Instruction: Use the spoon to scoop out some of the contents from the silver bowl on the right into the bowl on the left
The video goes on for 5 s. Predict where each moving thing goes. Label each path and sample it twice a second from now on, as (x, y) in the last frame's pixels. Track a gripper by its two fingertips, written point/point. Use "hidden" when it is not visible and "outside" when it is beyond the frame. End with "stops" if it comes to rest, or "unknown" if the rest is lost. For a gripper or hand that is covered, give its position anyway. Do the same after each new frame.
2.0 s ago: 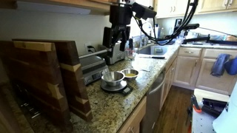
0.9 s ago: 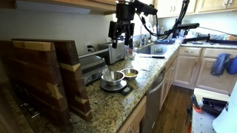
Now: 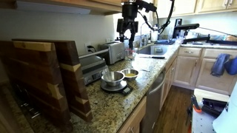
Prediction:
gripper: (132, 41)/(122, 42) (136, 42)/(128, 43) (140, 45)/(134, 47) (142, 48)/(137, 50) (143, 51)/(138, 54) (143, 59)/(139, 63) (140, 63)/(136, 67) (138, 66)/(135, 69) (138, 67)/(135, 70) (136, 68)/(135, 69) (136, 69)/(136, 69)

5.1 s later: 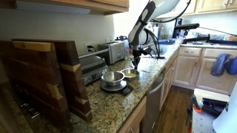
gripper: (136, 69)/(136, 69) (136, 61)/(136, 62) (138, 61)/(137, 62) (140, 64)/(137, 67) (140, 65)/(137, 69) (138, 67)/(135, 70) (137, 68)/(135, 70) (136, 69)/(136, 69) (135, 66)/(135, 67) (135, 61)/(134, 61) (136, 63)/(134, 65)

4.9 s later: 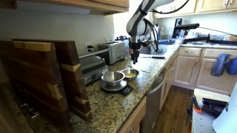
metal spoon: (139, 69) (139, 69) (139, 69) (138, 69) (138, 69) (136, 67) (135, 63) (136, 60) (140, 62) (141, 63) (141, 64)
gripper: (136, 62)/(134, 64) (137, 64)/(134, 68) (137, 68)/(135, 70) (136, 69)/(135, 70) (135, 69)/(135, 70) (134, 67)/(134, 68) (134, 62)/(133, 62) (135, 60)/(135, 60) (139, 63)/(139, 63) (140, 64)/(141, 65) (141, 64)/(141, 64)

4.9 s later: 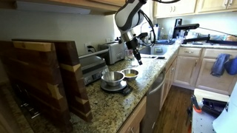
metal spoon: (141, 64) (140, 64) (139, 67) (137, 67) (136, 68) (135, 69) (134, 71) (134, 73) (133, 72) (132, 71) (132, 68)
gripper: (141, 64)/(141, 64) (139, 65)/(139, 65) (140, 67)/(140, 68) (137, 68)/(138, 68) (135, 69)/(135, 69) (134, 71)/(135, 71) (134, 72)/(135, 73) (133, 73)/(134, 73) (132, 73)/(133, 73) (132, 71)/(132, 71) (133, 67)/(133, 68)

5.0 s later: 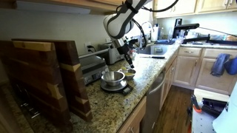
metal spoon: (132, 68) (130, 64) (126, 63) (124, 66) (123, 69) (121, 69) (120, 67) (119, 65) stops
gripper: (133, 67)/(133, 68) (131, 63)/(132, 63) (126, 63)/(126, 63) (123, 65)/(124, 66) (123, 69)/(124, 69) (118, 69)/(119, 69) (117, 67)/(118, 67) (117, 63)/(118, 64) (118, 63)/(119, 64) stops

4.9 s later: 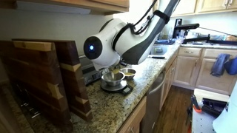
metal spoon: (120, 65) (118, 66) (116, 67) (115, 67) (116, 65) (118, 65) (119, 65) (121, 69) (124, 72) (129, 75) (132, 68)
gripper: (119, 63)/(120, 63) (119, 63)/(119, 64) (113, 64)/(114, 65) (112, 63)/(113, 64) (112, 60)/(112, 61) (113, 58)/(113, 58) (115, 60)/(115, 61) (114, 64)/(114, 65) (117, 67)/(118, 68) (126, 74)/(127, 75) (129, 74)/(129, 75)

